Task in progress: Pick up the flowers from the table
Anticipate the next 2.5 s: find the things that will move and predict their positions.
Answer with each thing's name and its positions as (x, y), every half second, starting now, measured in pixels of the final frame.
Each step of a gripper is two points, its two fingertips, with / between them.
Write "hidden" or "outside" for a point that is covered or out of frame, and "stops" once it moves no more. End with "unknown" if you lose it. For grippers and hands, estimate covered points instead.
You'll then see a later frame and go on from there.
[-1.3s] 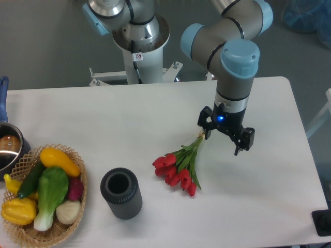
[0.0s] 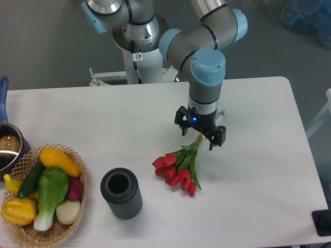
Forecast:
bunch of red tulips: (185, 160) (185, 160) (184, 159) (187, 158) (196, 157) (208, 154)
gripper: (210, 146)/(186, 133) (200, 158)/(177, 144) (191, 160)/(169, 147) (181, 153)/(180, 153) (187, 150)/(187, 150) (208, 146)/(208, 146)

